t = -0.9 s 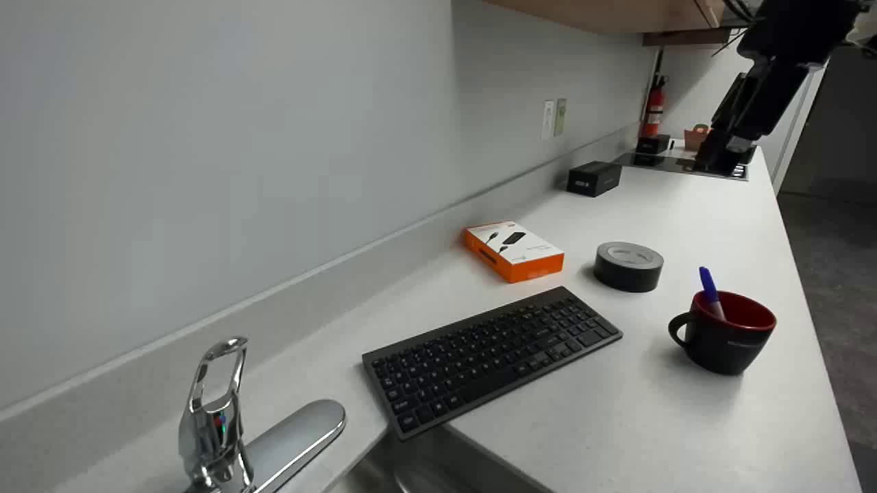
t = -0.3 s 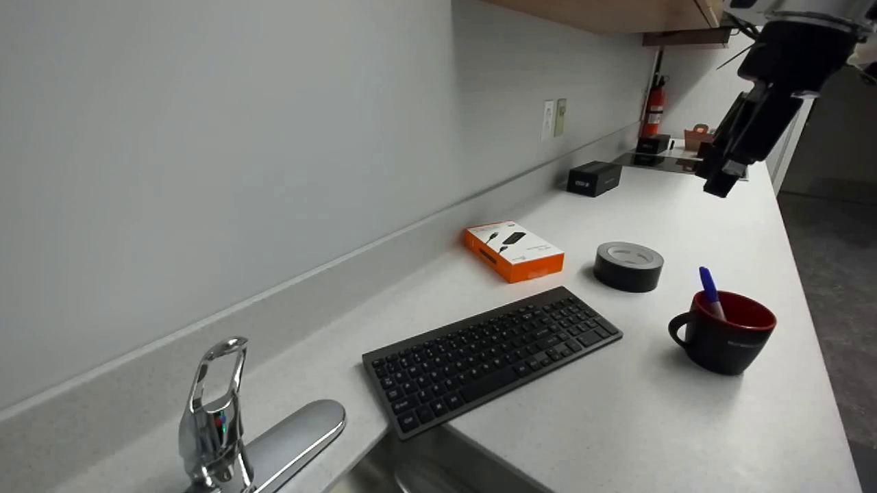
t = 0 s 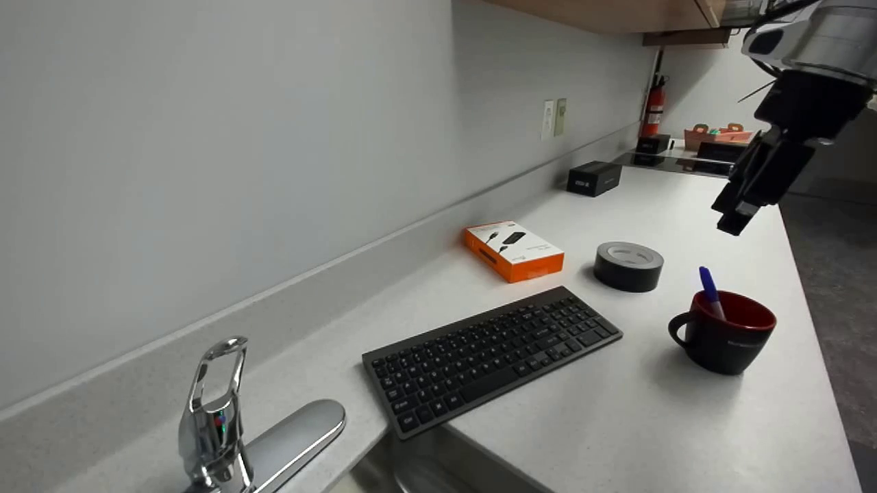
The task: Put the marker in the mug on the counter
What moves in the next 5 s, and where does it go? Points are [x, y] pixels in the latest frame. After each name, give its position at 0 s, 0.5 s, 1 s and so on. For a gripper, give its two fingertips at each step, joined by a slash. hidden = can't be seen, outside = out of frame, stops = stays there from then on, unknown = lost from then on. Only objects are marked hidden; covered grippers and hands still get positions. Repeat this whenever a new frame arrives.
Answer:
blue-capped marker: [718, 312] [718, 312] [718, 312] [718, 312] [720, 312] [723, 312] [727, 312] [731, 298] [737, 304] [743, 348] [749, 392]
black mug with red interior: [725, 333] [725, 333] [725, 333] [725, 333] [725, 333] [726, 333] [726, 333] [735, 333] [743, 333] stops
black robot gripper: [729, 231]/[719, 208] [737, 237]/[731, 215] [718, 245]/[714, 237] [712, 268]/[708, 260] [708, 275]/[705, 268] [705, 275]/[704, 269] [702, 275]/[703, 270] [700, 259]/[701, 254] [697, 266]/[698, 260] [691, 315]/[691, 307] [685, 363]/[685, 354]

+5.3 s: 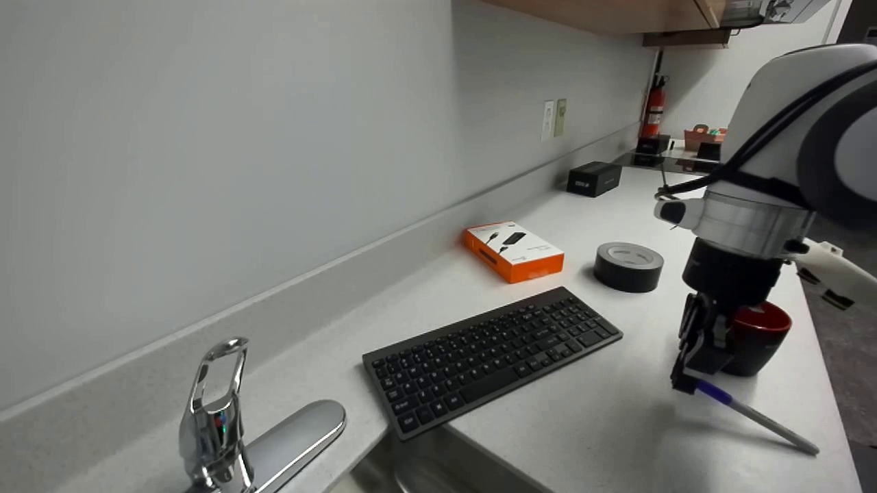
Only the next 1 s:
blue-capped marker: [752, 415] [736, 412] [719, 409]
black robot gripper: [682, 389]/[681, 379] [658, 386]/[656, 359] [633, 382]/[632, 338]

